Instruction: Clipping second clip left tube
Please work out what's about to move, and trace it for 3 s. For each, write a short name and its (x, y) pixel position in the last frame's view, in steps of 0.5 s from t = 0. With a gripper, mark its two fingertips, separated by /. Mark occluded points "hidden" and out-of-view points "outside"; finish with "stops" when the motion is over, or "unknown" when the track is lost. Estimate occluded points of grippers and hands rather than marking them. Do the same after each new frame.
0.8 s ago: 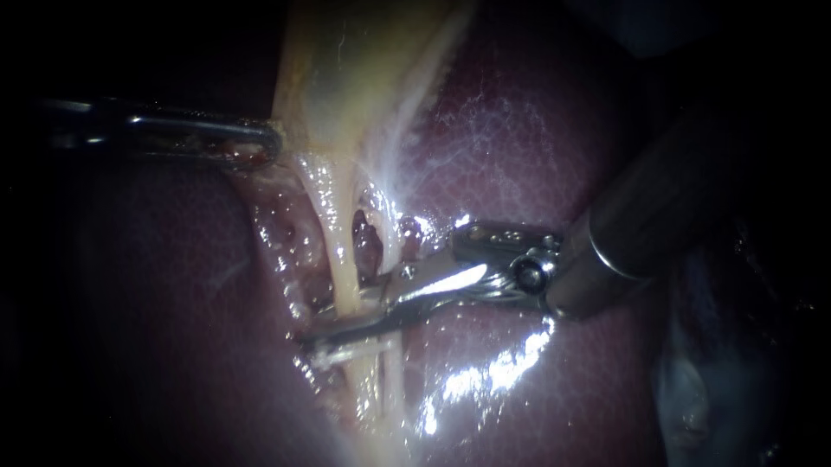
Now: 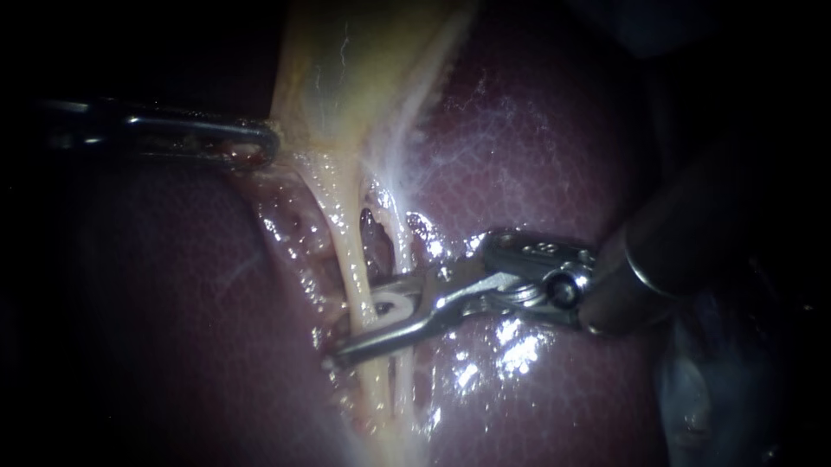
white surgical clip: (373, 320) (368, 326) (364, 332) (358, 343) (352, 349) (350, 334) (343, 327)
right gripper: (327, 361)/(339, 310) (329, 366)/(331, 314) (328, 373)/(321, 319) (323, 389)/(309, 333) (324, 399)/(303, 342) (317, 378)/(296, 328) (290, 354)/(284, 328)

